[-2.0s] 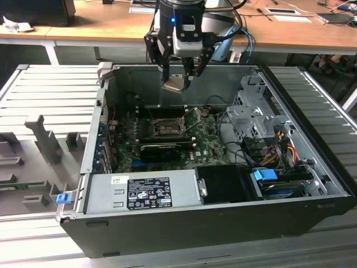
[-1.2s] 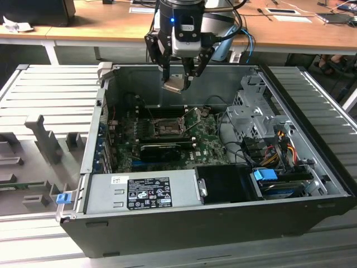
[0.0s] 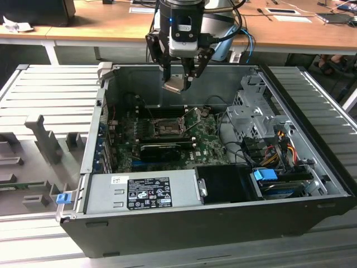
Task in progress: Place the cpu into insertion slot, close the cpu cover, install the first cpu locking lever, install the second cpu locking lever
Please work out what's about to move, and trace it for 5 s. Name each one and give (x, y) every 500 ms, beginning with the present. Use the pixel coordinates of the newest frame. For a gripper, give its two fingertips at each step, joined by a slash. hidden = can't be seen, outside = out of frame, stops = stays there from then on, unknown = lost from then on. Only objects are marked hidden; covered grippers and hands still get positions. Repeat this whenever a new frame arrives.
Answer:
gripper: (186, 96)/(168, 90) (186, 96)/(168, 90) (186, 97)/(169, 90) (186, 97)/(169, 90) (186, 98)/(170, 90) (185, 98)/(170, 90) (185, 99)/(171, 90) (185, 100)/(172, 90) (185, 101)/(172, 90) (184, 102)/(173, 91) (184, 104)/(173, 93)

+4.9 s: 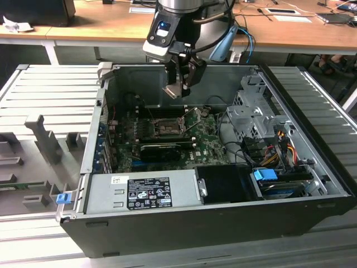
silver CPU chip: (175, 90) (175, 92) (176, 93) (176, 94) (176, 96) (176, 97) (176, 97) (176, 99) (176, 101) (175, 104) (175, 106)
gripper: (184, 104)/(173, 93) (184, 105)/(173, 94) (184, 107)/(174, 95) (184, 107)/(174, 96) (183, 110)/(175, 98) (182, 111)/(175, 99) (181, 111)/(176, 99) (181, 112)/(177, 100) (180, 115)/(176, 103) (179, 118)/(177, 106) (179, 121)/(177, 108)

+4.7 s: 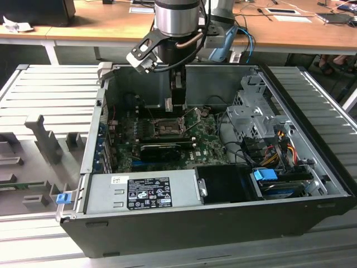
silver CPU chip: (175, 105) (175, 107) (174, 108) (174, 110) (174, 112) (173, 115) (172, 119) (171, 121) (170, 123) stops
gripper: (179, 120)/(177, 107) (178, 122)/(177, 109) (178, 123)/(177, 111) (178, 124)/(177, 111) (177, 125)/(176, 112) (177, 129)/(175, 116) (175, 133)/(174, 121) (175, 136)/(173, 123) (173, 138)/(171, 125) stops

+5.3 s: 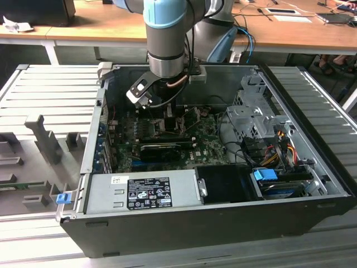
gripper: (171, 139)/(170, 127) (172, 141)/(170, 129) (172, 141)/(170, 129) (172, 142)/(170, 128) (172, 139)/(170, 125) (171, 135)/(170, 127) (170, 130)/(170, 130) (170, 129)/(170, 129) (170, 128)/(170, 128) (173, 129)/(173, 128) (175, 128)/(175, 128)

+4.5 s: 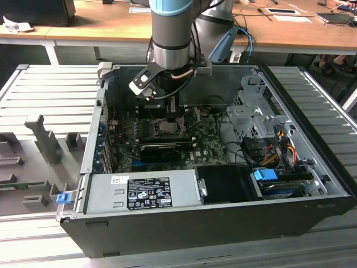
gripper: (173, 129)/(173, 128) (175, 128)/(175, 128) (175, 120)/(175, 120) (176, 114)/(176, 114) (179, 114)/(179, 114) (182, 114)/(182, 114) (187, 114)/(187, 113) (195, 113)/(195, 113) (202, 112)/(202, 112) (207, 112)/(207, 112) (208, 115)/(208, 115)

